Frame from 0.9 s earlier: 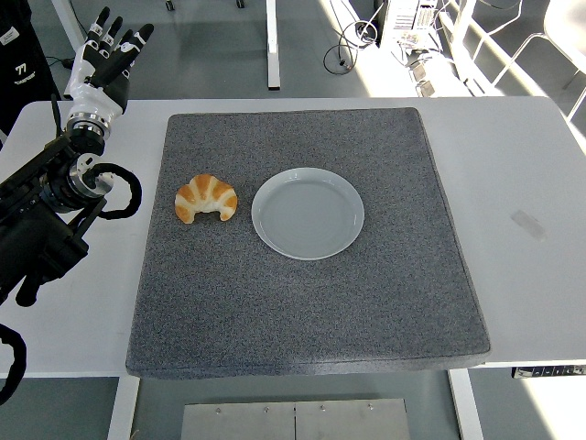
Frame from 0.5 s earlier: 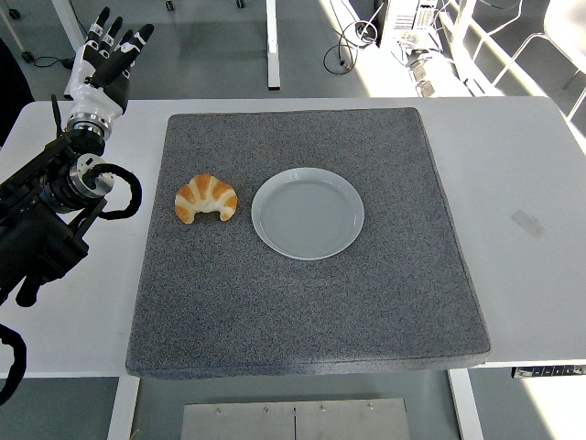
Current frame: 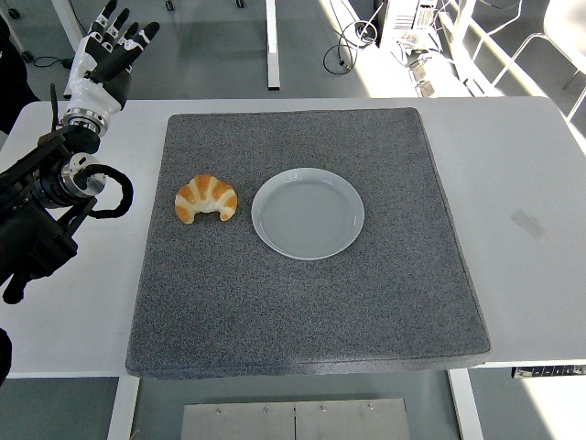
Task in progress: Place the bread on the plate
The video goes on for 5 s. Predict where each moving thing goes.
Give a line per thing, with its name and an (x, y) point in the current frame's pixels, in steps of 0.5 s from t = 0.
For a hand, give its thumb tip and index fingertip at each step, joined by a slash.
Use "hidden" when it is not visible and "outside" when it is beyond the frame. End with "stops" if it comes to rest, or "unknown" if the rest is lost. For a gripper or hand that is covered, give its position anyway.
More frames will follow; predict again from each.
croissant: (206, 197) (206, 197) (206, 197) (206, 197) (206, 197) (206, 197) (206, 197) (207, 196) (219, 186) (255, 163) (294, 155)
white and black robot hand: (157, 25)/(114, 1) (175, 29)/(140, 0) (218, 75)/(204, 16) (235, 144)/(242, 78) (228, 183)/(245, 124) (206, 201)/(228, 146) (200, 214)/(223, 165) (203, 213)/(223, 175) (216, 200)/(235, 169) (250, 178)/(270, 145) (288, 170)/(310, 137)

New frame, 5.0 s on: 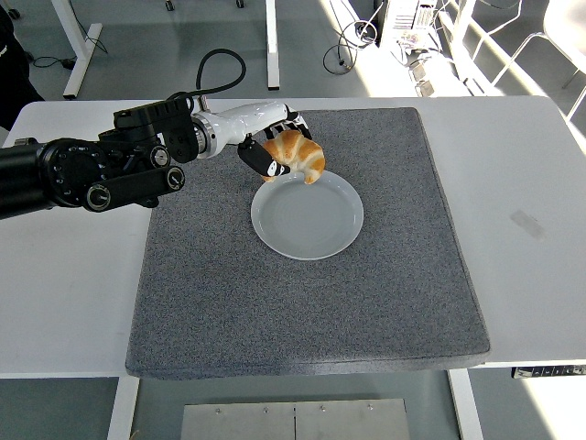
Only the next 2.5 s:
croissant: (294, 155) (308, 184) (311, 203) stops
white and black robot hand: (288, 170)/(310, 137) (303, 198)/(325, 168) (307, 216)/(328, 187) (309, 212)/(332, 162) (300, 136)/(301, 73) (240, 52)/(213, 9)

